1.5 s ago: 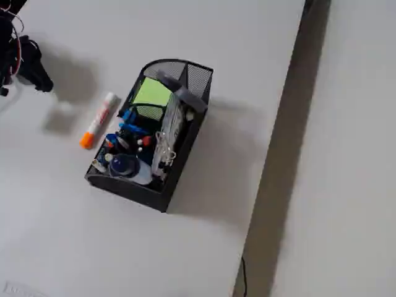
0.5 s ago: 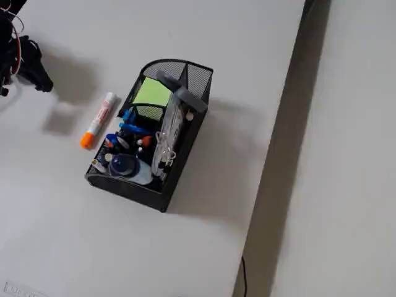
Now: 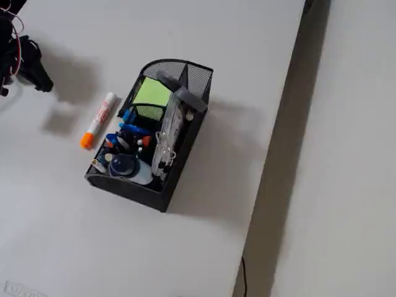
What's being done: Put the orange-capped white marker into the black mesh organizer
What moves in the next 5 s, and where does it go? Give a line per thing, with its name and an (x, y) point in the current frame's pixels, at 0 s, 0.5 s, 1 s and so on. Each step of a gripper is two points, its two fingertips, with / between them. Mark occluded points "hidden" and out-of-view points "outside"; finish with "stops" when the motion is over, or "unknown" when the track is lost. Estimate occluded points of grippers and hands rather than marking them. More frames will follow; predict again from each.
orange-capped white marker: (98, 121) (98, 121) (98, 121) (98, 121) (98, 121) (98, 121) (98, 119) (98, 109) (97, 99) (105, 99) (128, 114)
black robot gripper: (47, 90)/(51, 87) (47, 90)/(51, 87) (47, 90)/(51, 87) (47, 90)/(51, 87) (62, 99)/(68, 97) (77, 107)/(85, 107) (89, 112)/(99, 112) (89, 106)/(102, 102) (89, 99)/(104, 91) (98, 102)/(115, 91) (120, 119)/(138, 108)

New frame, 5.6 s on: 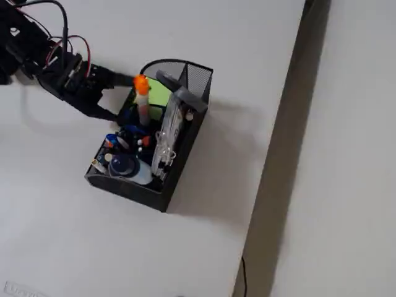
orange-capped white marker: (143, 101) (145, 115) (148, 128) stops
black robot gripper: (120, 120)/(138, 82) (86, 99)/(98, 78) (53, 78)/(58, 74) (49, 82)/(54, 78) (45, 86)/(50, 82) (43, 88)/(48, 84) stops

